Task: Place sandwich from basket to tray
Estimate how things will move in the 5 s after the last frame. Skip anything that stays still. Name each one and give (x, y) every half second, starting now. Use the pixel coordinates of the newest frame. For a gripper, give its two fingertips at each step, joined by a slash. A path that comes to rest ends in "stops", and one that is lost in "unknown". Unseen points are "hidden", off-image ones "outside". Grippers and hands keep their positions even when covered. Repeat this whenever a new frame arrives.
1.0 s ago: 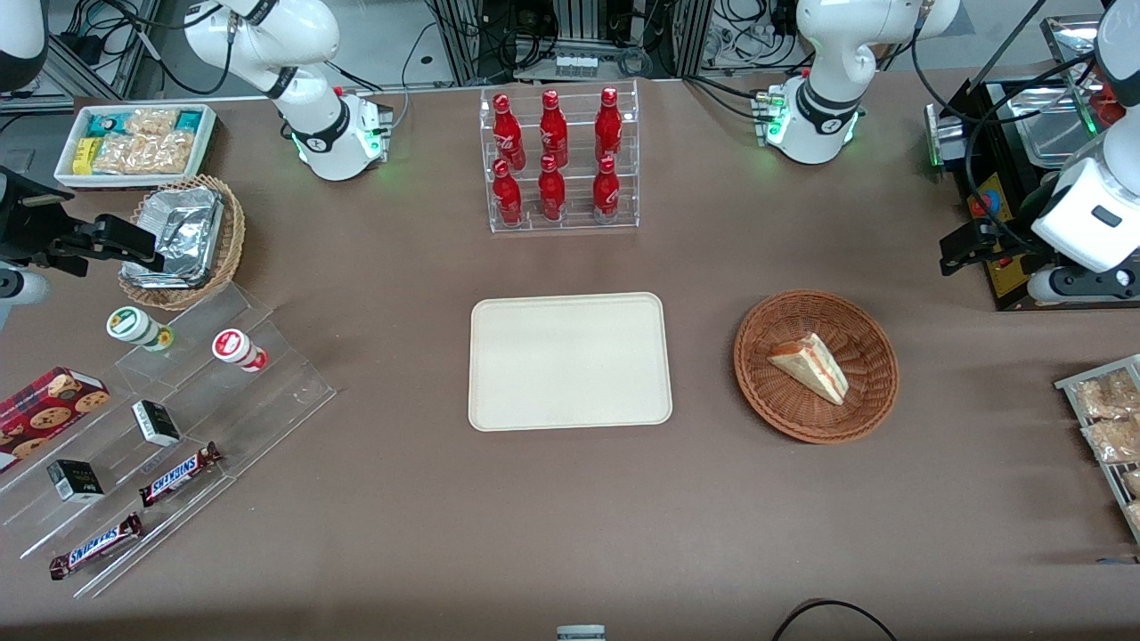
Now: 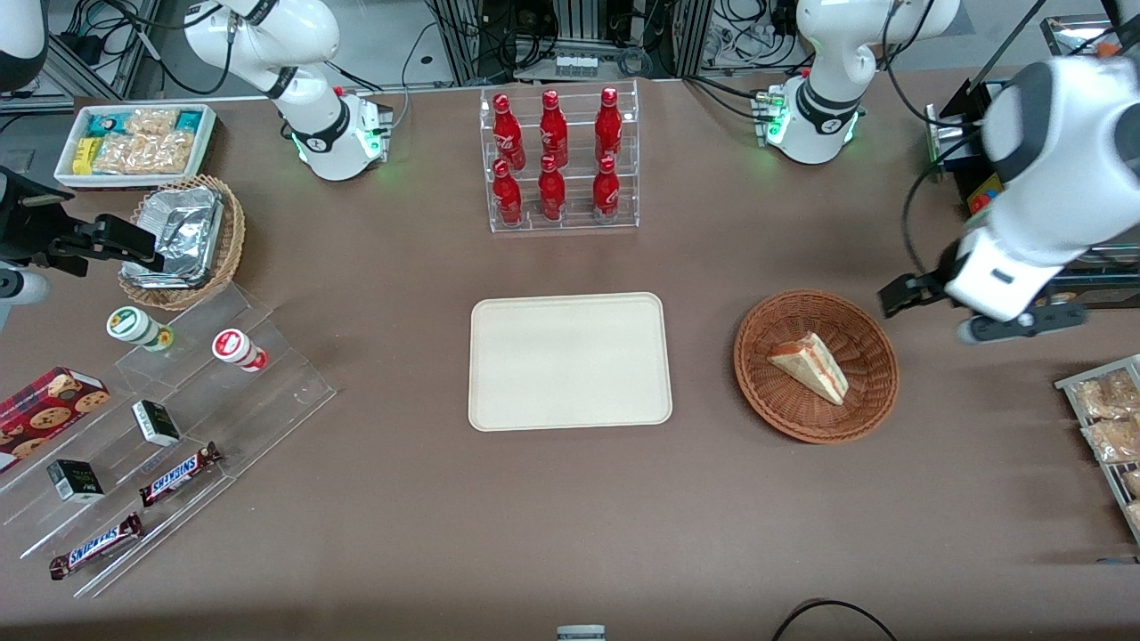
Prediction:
triangular sandwich: (810, 367) (810, 367) (810, 367) (810, 367) (812, 368) (798, 371) (700, 360) (604, 336) (580, 349) stops
gripper: (887, 313)/(947, 302) (834, 341)/(876, 313) (805, 358)/(839, 326) (796, 365)/(828, 335) (803, 364)/(815, 352) (802, 353)/(809, 348) (685, 326)/(694, 322) (592, 303)/(600, 302) (571, 321)/(578, 320) (568, 323)/(577, 323) (550, 322)/(592, 319)

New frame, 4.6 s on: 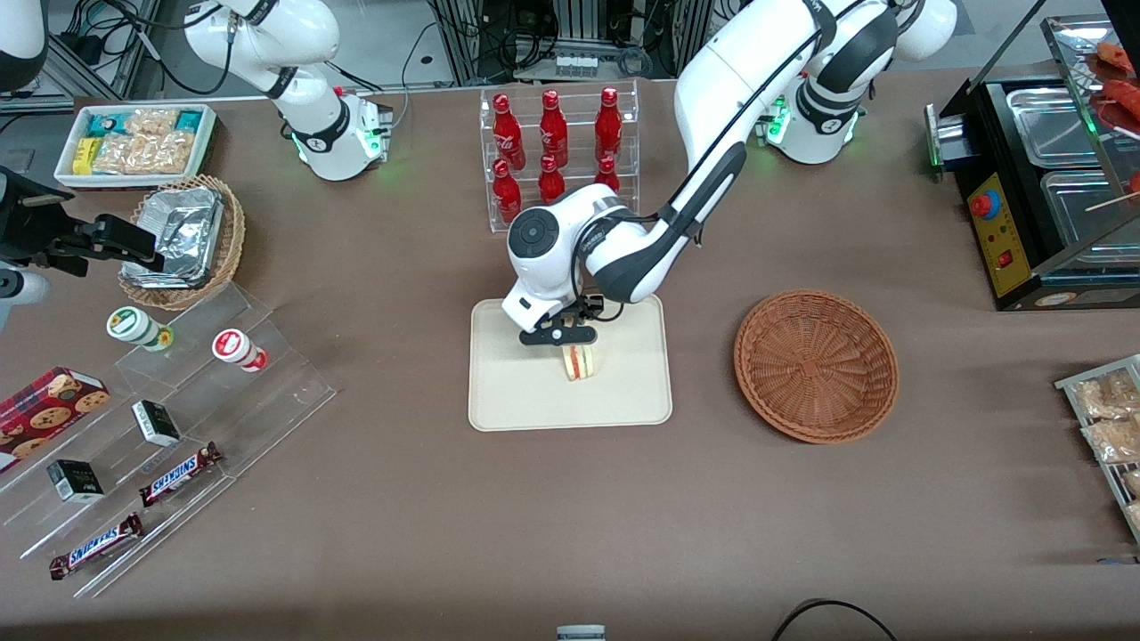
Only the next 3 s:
gripper: (565, 324)/(579, 323) (551, 319)/(601, 314) (682, 333)/(741, 309) (801, 309)/(864, 284) (894, 253)/(964, 243) (933, 245)/(1007, 242) (931, 263)/(1005, 261)

